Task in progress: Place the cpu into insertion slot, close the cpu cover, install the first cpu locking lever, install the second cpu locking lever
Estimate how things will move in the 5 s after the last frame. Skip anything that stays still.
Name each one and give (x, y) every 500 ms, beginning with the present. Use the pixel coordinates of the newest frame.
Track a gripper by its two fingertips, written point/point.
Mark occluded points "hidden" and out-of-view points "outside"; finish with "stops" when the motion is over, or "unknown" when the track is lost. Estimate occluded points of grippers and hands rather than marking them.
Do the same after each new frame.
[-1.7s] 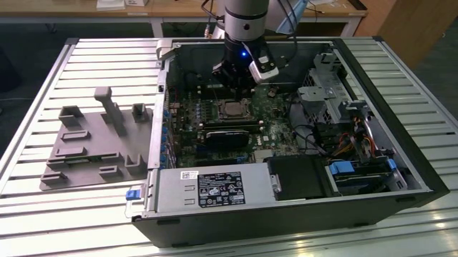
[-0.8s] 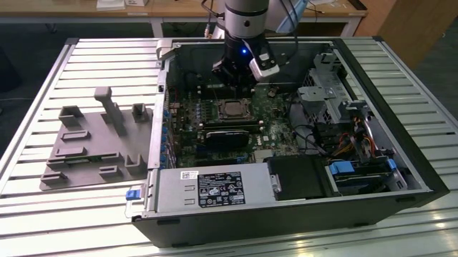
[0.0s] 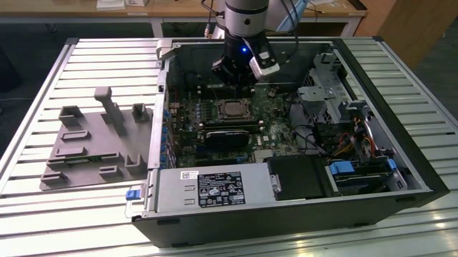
gripper: (238, 98)/(238, 98) (237, 98)/(237, 98) (233, 99)/(232, 99) (227, 99)/(227, 99) (222, 99)/(222, 99) (218, 99)/(217, 99) (214, 99)/(214, 99) (211, 99)/(211, 99) (209, 96)/(209, 96) (208, 92)/(208, 92) (207, 90)/(207, 90)

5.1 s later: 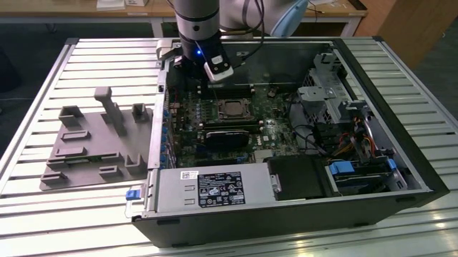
metal cpu locking lever: (215, 94) (215, 94) (215, 94) (215, 94) (219, 92) (226, 94) stops
gripper: (207, 90)/(206, 90) (206, 89)/(206, 89) (207, 89)/(207, 89) (210, 89)/(210, 89) (215, 89)/(215, 89) (220, 89)/(220, 89) (222, 89)/(222, 89) (224, 88)/(224, 88) (226, 89)/(226, 89) stops

